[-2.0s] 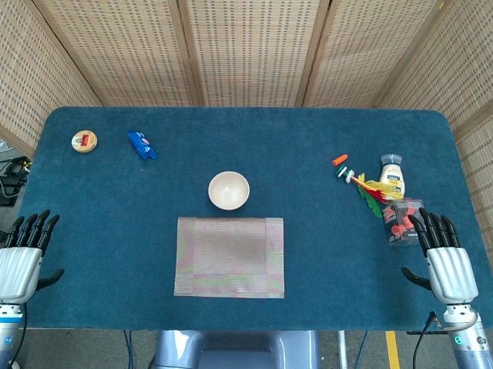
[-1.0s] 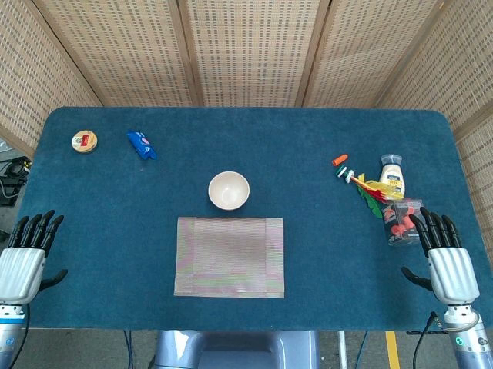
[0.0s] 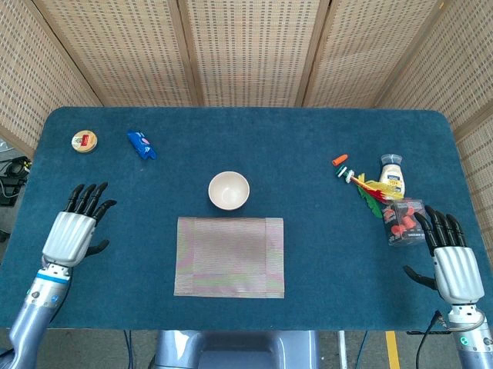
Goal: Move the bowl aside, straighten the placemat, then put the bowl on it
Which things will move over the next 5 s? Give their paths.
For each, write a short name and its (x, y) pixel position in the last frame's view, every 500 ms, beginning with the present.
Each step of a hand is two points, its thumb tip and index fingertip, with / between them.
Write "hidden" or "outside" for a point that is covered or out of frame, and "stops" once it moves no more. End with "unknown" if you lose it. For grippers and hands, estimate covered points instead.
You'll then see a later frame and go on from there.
cream bowl: (229, 191) (229, 191) (229, 191) (229, 191) (225, 190) (198, 189) (146, 188) (107, 199) (99, 208) (82, 197) (72, 200)
left hand: (108, 241)/(116, 202) (160, 213)/(171, 183) (196, 209)/(209, 183) (216, 201)/(226, 187) (217, 199)/(226, 190) (190, 199)/(199, 190) (137, 201)/(145, 191) (99, 212)/(107, 202) (90, 224)/(97, 215) (75, 219)/(85, 186) (74, 223)/(87, 180)
right hand: (404, 267)/(415, 214) (409, 264)/(421, 211) (415, 261)/(431, 208) (420, 258)/(439, 205) (422, 256)/(442, 206) (419, 258)/(437, 207) (412, 262)/(428, 211) (407, 264)/(421, 214) (407, 264)/(421, 213) stops

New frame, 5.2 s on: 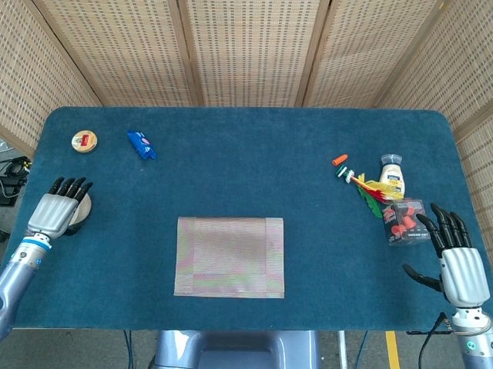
cream bowl: (69, 206) (79, 200) stops
left hand: (78, 227)/(92, 184) (103, 232)/(117, 194) (136, 261)/(147, 237) (156, 284)/(163, 272) (167, 289)/(173, 281) (174, 292)/(180, 286) (175, 293)/(180, 286) (174, 293)/(179, 285) (180, 290)/(184, 285) (181, 288)/(184, 283) (185, 253)/(189, 247)
right hand: (403, 265)/(417, 214) (404, 265)/(418, 214) (406, 264)/(420, 214) (407, 264)/(421, 214) (408, 264)/(424, 213) (410, 264)/(426, 213) (410, 263)/(427, 213) stops

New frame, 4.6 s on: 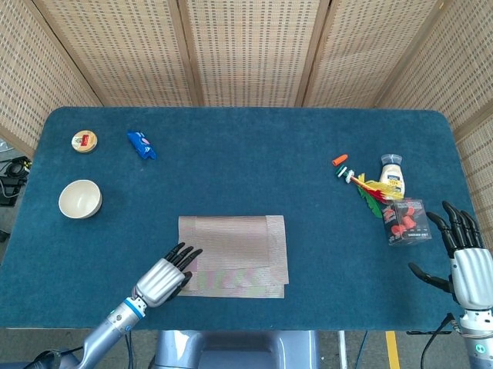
beige woven placemat: (232, 257) (230, 255) (226, 250) (232, 223) stops
left hand: (181, 288)/(184, 282) (186, 244)/(190, 238) (190, 196)/(194, 188) (184, 159)/(187, 151) (174, 161)/(181, 131) (150, 188)/(158, 147) (104, 236)/(108, 193) (74, 261)/(72, 216) (61, 266)/(56, 220) (57, 263)/(52, 219) (53, 262)/(46, 217)
right hand: (409, 264)/(427, 213) (412, 261)/(431, 211) (416, 258)/(434, 208) (417, 256)/(434, 206) (412, 258)/(427, 208) (404, 261)/(416, 211) (395, 264)/(404, 215) (357, 270)/(356, 223) (304, 278)/(291, 235) (279, 292)/(262, 252) (276, 300)/(259, 259)

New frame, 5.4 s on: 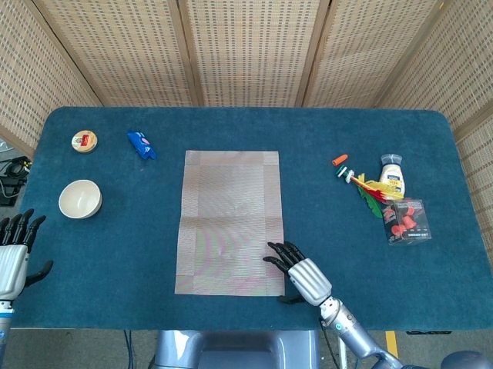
beige woven placemat: (230, 224) (230, 224) (230, 222) (230, 222) (230, 222) (230, 222) (238, 229) (247, 236) (260, 240) (275, 239) (280, 230)
right hand: (278, 298)/(263, 259) (281, 299)/(267, 260) (277, 289)/(265, 256) (272, 288)/(261, 259) (272, 285)/(269, 270) (271, 283)/(271, 273) (285, 288)/(284, 278) (303, 291)/(302, 281) (326, 286)/(324, 277) (349, 266)/(346, 257) (357, 234)/(356, 226)

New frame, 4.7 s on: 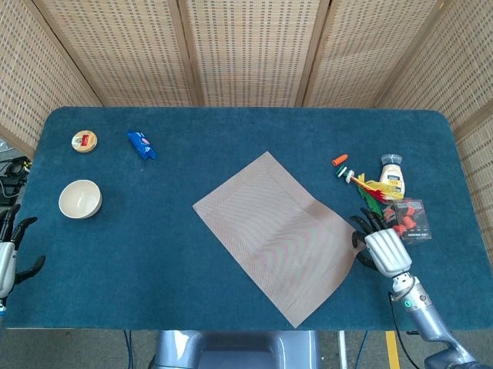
beige woven placemat: (280, 237) (280, 225) stops
left hand: (44, 257)/(36, 218) (45, 257)/(38, 219) (51, 256)/(45, 218) (80, 251)/(77, 209) (135, 231)/(144, 190) (166, 220)/(183, 184) (186, 218)/(204, 188) (200, 220)/(216, 192) (215, 221)/(231, 198) (214, 219)/(226, 204) (208, 219)/(216, 210)
right hand: (357, 254)/(355, 246) (357, 220)/(357, 212) (377, 225)/(372, 187) (391, 237)/(401, 188) (398, 242)/(415, 192) (402, 241)/(422, 192) (403, 240)/(425, 190) (402, 239)/(426, 190) (401, 239)/(427, 189) (401, 240)/(425, 190) (398, 242)/(422, 192)

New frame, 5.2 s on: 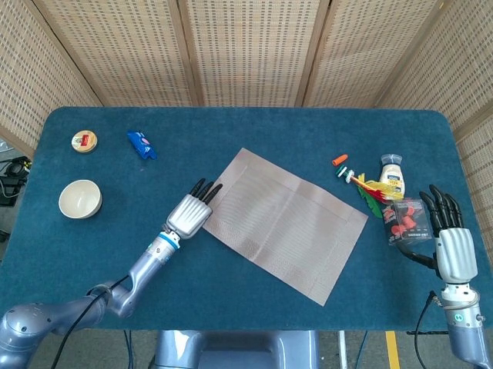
beige woven placemat: (280, 225) (264, 229) (249, 243) (239, 259) (237, 267) (237, 271) stops
left hand: (204, 220)/(212, 211) (188, 229)/(196, 221) (177, 257)/(184, 250) (173, 287)/(180, 280) (176, 300)/(182, 294) (178, 306)/(185, 300) (180, 308)/(187, 302) (176, 307)/(184, 298) (160, 309)/(184, 281) (130, 290)/(152, 254) (104, 264)/(121, 228)
right hand: (397, 243)/(421, 192) (395, 245)/(417, 193) (393, 246)/(414, 196) (392, 247)/(413, 197) (392, 247)/(413, 197) (391, 247)/(413, 197) (391, 247)/(413, 197) (393, 248)/(414, 196) (390, 249)/(410, 198) (386, 252)/(404, 201) (384, 253)/(400, 203)

